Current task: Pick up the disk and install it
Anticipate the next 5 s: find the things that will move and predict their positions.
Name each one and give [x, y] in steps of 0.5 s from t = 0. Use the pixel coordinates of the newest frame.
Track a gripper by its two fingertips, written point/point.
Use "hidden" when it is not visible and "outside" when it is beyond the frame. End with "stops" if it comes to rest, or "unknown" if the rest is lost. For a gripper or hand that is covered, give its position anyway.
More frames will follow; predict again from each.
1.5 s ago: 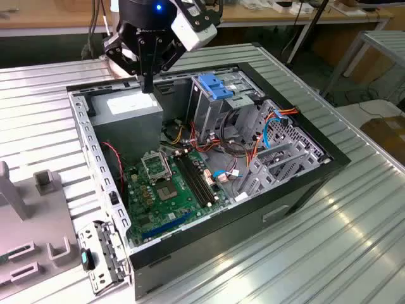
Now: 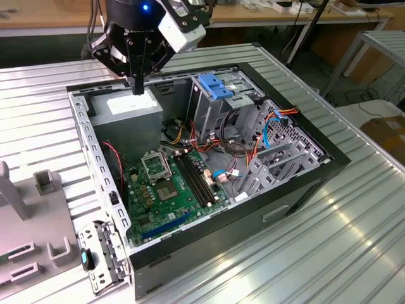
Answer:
gripper: [139, 92]/[139, 92] [130, 94]/[130, 94] [121, 96]/[121, 96] [112, 96]/[112, 96] [103, 98]/[103, 98] [93, 99]/[93, 99] [83, 101]/[83, 101] [78, 102]/[77, 102] [70, 103]/[70, 104] [59, 105]/[58, 105] [38, 109]/[37, 109]

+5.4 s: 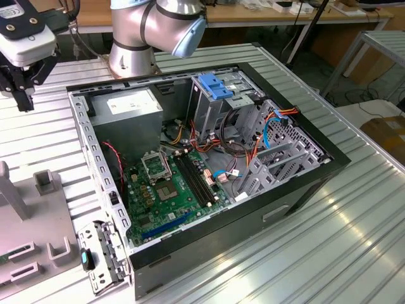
gripper: [29, 108]/[28, 108] [19, 109]/[18, 109] [4, 112]/[4, 112] outside outside outside outside outside outside outside outside

